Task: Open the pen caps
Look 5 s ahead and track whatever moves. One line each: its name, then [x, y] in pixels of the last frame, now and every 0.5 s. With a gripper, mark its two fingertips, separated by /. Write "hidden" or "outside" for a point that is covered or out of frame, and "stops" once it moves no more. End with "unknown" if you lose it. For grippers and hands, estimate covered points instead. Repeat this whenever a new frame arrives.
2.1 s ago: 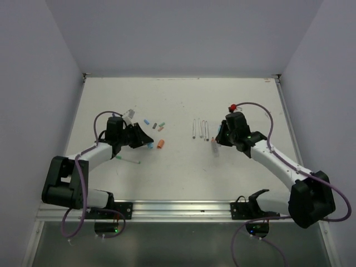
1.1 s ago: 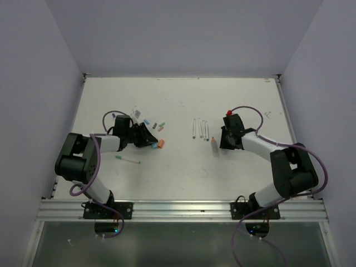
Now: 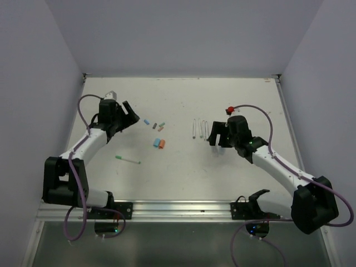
white pen with dark blue end: [118, 124] [118, 124] [118, 124] [118, 124] [116, 125] [124, 119] [148, 130] [155, 140] [156, 144] [156, 148] [156, 147]
dark blue pen cap: hidden hidden [114, 116] [114, 116] [112, 117] [121, 110] [147, 118] [154, 127] [154, 131] [153, 135] [153, 135]
robot's left gripper: [126, 124]/[138, 118] [107, 119]/[119, 113] [108, 118]/[117, 113] [109, 118]/[117, 115] [111, 116]/[111, 116] [121, 106]/[121, 106] [150, 121]/[150, 121] [155, 128]/[155, 128] [154, 130]/[154, 130] [154, 133]/[157, 132] [154, 134]/[154, 134]
robot's right gripper: [209, 139]/[224, 139] [200, 147]/[215, 145] [199, 148]/[214, 146] [199, 149]/[213, 146] [200, 151]/[215, 148] [198, 149]/[215, 145] [168, 146]/[183, 140] [148, 148]/[159, 143] [151, 148]/[153, 148] [150, 153]/[152, 152] [151, 153]/[153, 153]

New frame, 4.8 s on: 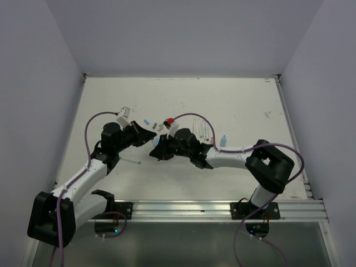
white pen with dark blue end: [156, 149] [155, 145] [159, 141] [168, 148] hidden [217, 122] [215, 122] [213, 123] [212, 124] [212, 124] hidden
dark blue pen cap: [152, 136] [154, 132] [154, 129] [149, 124] [146, 132] [147, 134] [147, 130] [149, 127] stops
robot's left gripper: [155, 134]/[155, 134] [155, 129]/[155, 128] [157, 128]/[157, 127] [146, 118]/[147, 117] [146, 130]/[146, 130] [148, 136]/[148, 135] [148, 129]/[148, 129] [145, 126]/[149, 124] [140, 126]/[147, 123] [121, 134]/[132, 125] [115, 151]/[123, 141]
robot's right gripper: [150, 153]/[152, 153] [156, 146]/[158, 145] [158, 147]/[159, 146] [162, 162]/[163, 161] [199, 129]/[201, 129] [215, 126]/[217, 127] [212, 126]/[214, 127] [209, 125]/[214, 126] [209, 126]/[217, 127] [206, 123]/[216, 123] [202, 131]/[213, 130]

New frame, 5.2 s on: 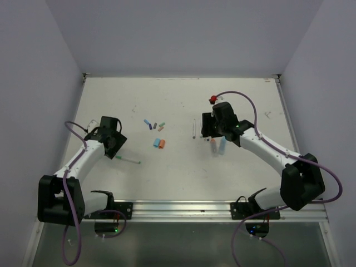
white pen with green end: [130, 160] [130, 160] [130, 160] [129, 161] [142, 145] [160, 146] [161, 145] [161, 145] [160, 146] [161, 145] [165, 143]
green pen cap: [118, 157] [118, 157] [119, 157] [120, 154] [138, 134] [158, 133] [158, 132] [158, 134] [157, 135] [157, 132] [155, 126]
robot's left gripper: [115, 153]/[122, 142] [115, 158]/[122, 148] [116, 160]/[120, 154] [119, 153]/[119, 153] [136, 132]/[136, 132] [158, 132]/[158, 132] [158, 131]/[158, 131] [157, 134]/[161, 132] [158, 135]/[160, 134] [159, 134]/[159, 134] [154, 124]/[154, 124]
robot's right gripper: [202, 132]/[213, 131] [202, 134]/[213, 132] [202, 135]/[213, 133] [199, 137]/[209, 135] [175, 142]/[184, 140] [158, 144]/[164, 143] [158, 147]/[160, 147] [157, 148]/[158, 148] [157, 149]/[158, 149] [157, 149]/[158, 149] [168, 148]/[170, 147]

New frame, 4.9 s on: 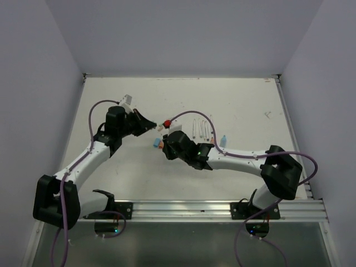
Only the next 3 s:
white pen with green end: [165, 143] hidden [220, 124] [219, 126] stops
green pen cap: [155, 126] hidden hidden hidden hidden [147, 127] [147, 127]
robot's left gripper: [155, 125]/[155, 125] [149, 128]/[149, 128] [142, 130]/[142, 130] [143, 127]/[144, 127] [144, 127]/[148, 125] [142, 127]/[149, 123] [142, 125]/[151, 119]
robot's right gripper: [164, 148]/[166, 148] [193, 136]/[195, 136] [219, 125]/[221, 126] [217, 128]/[219, 128] [215, 128]/[217, 128] [212, 127]/[218, 127] [212, 125]/[228, 126]

